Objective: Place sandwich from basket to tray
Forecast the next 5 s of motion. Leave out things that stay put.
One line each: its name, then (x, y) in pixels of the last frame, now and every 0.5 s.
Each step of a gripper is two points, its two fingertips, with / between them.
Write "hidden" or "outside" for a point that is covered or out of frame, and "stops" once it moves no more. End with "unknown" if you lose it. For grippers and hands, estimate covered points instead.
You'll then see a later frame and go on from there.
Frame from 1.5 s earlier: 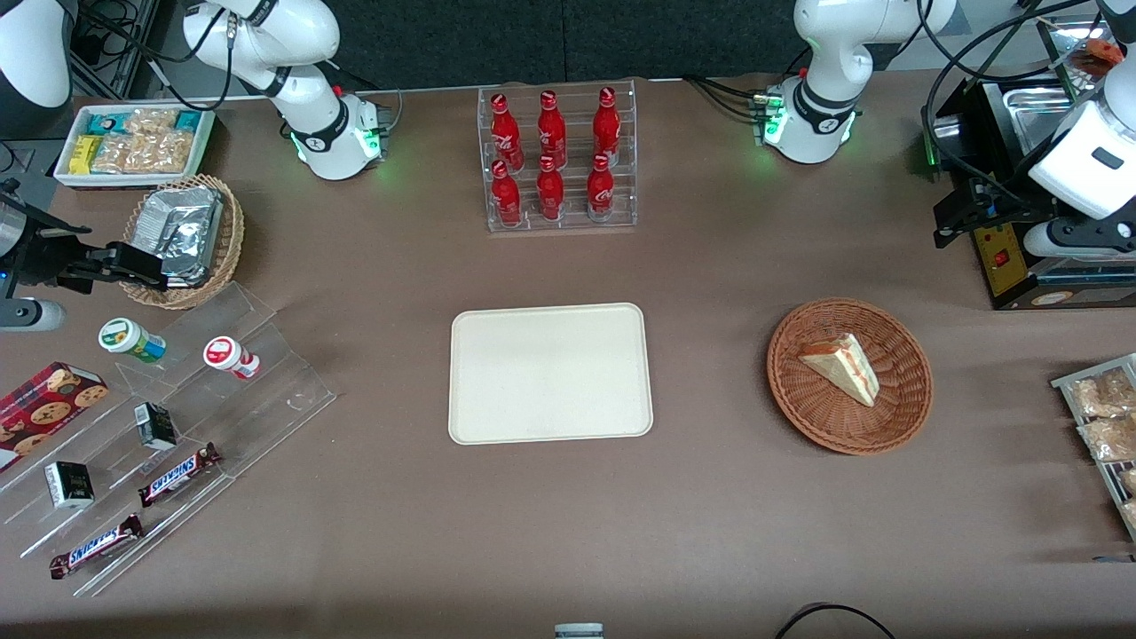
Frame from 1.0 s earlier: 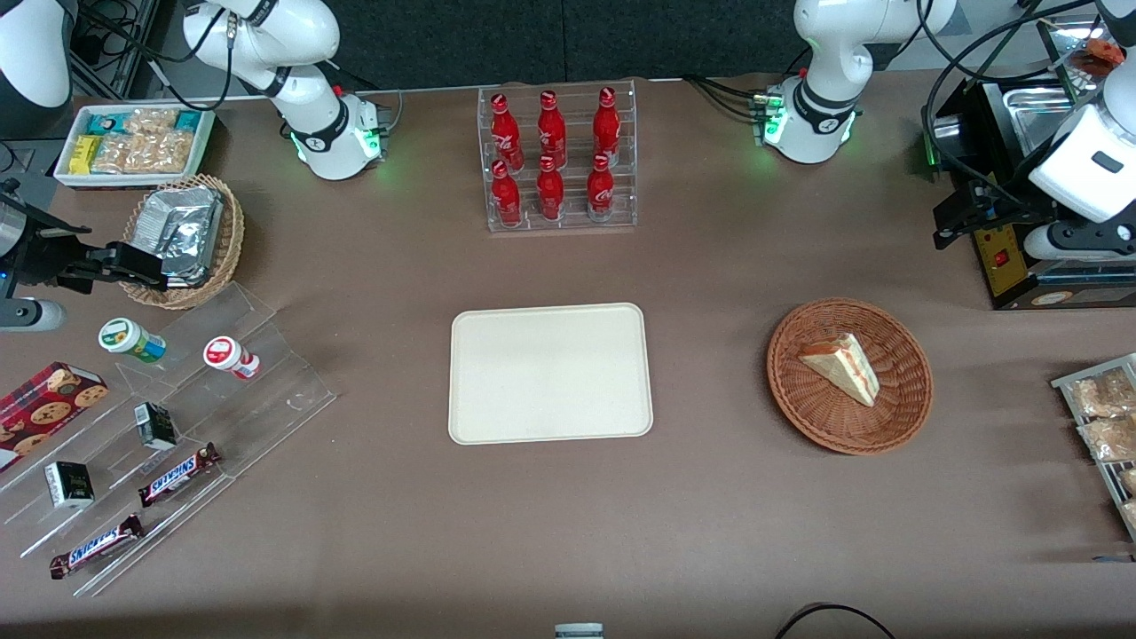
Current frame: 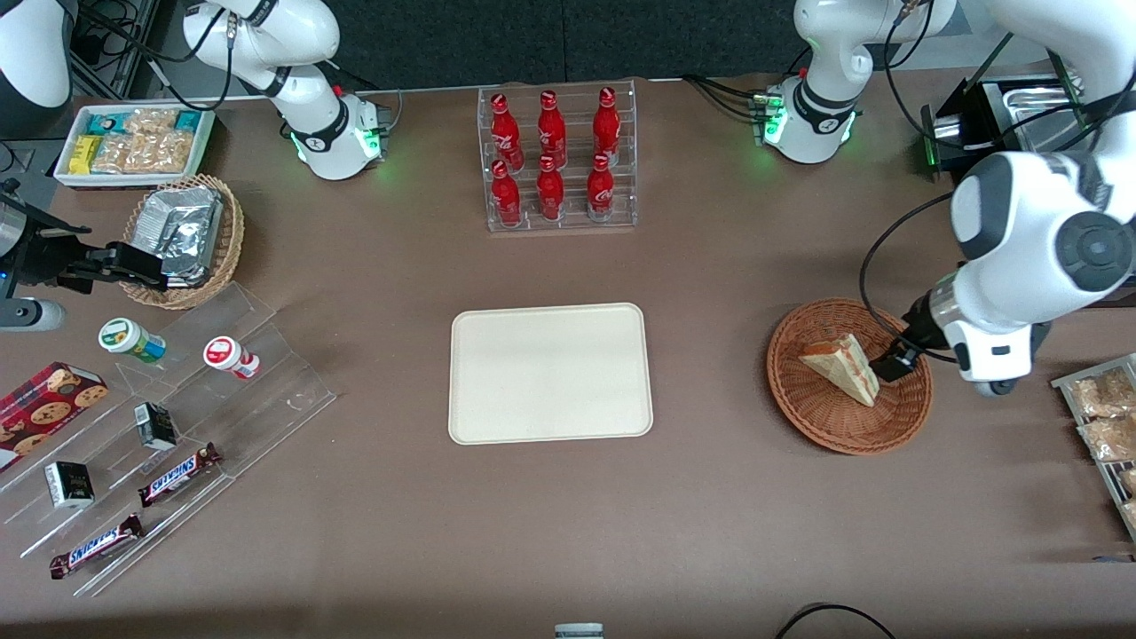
triangular sandwich: (843, 367) (843, 367) (843, 367) (844, 370) (829, 376) (748, 365) (643, 359) (583, 363) (556, 368) stops
gripper: (875, 367)/(905, 323) (840, 375)/(864, 335) (823, 380)/(848, 343) (824, 376)/(840, 353) (833, 372)/(840, 362) (745, 349)/(752, 342) (628, 331)/(637, 328) (576, 340)/(585, 339) (556, 355)/(564, 355) (551, 358)/(564, 357) (537, 368)/(581, 362)

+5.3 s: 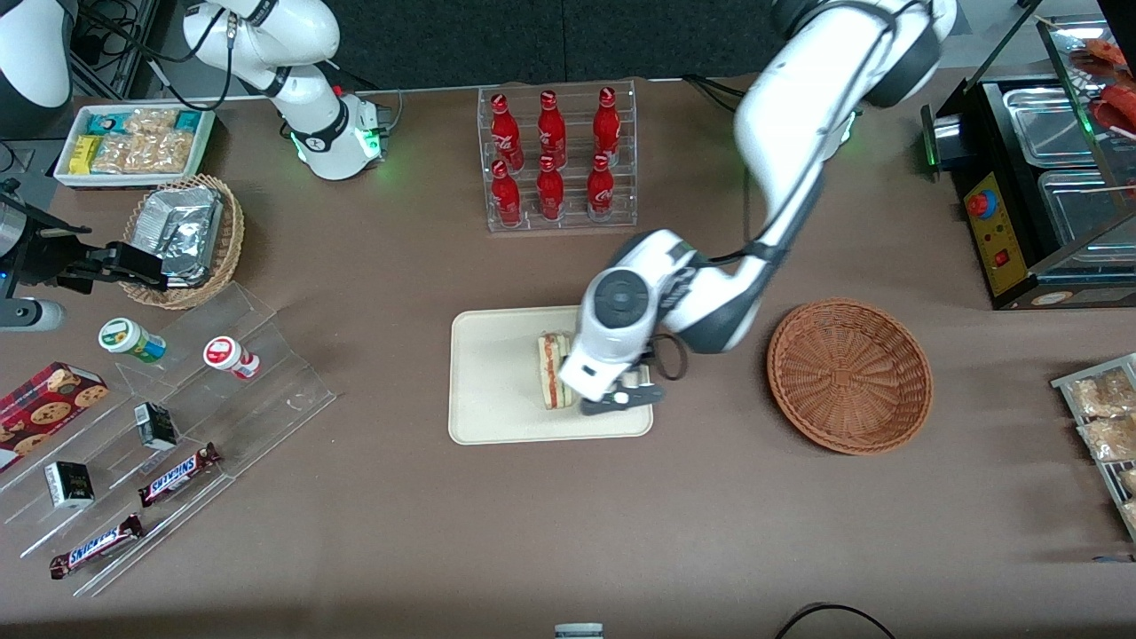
gripper: (580, 378)/(629, 368) (680, 367)/(730, 363) (791, 352)/(845, 354) (854, 317)/(914, 319) (905, 274)/(976, 274) (925, 248)/(1002, 247) (924, 250)/(1000, 249) (926, 252)/(1002, 251) (936, 254)/(1012, 252) (935, 255)/(1011, 253) (931, 246)/(1010, 246)

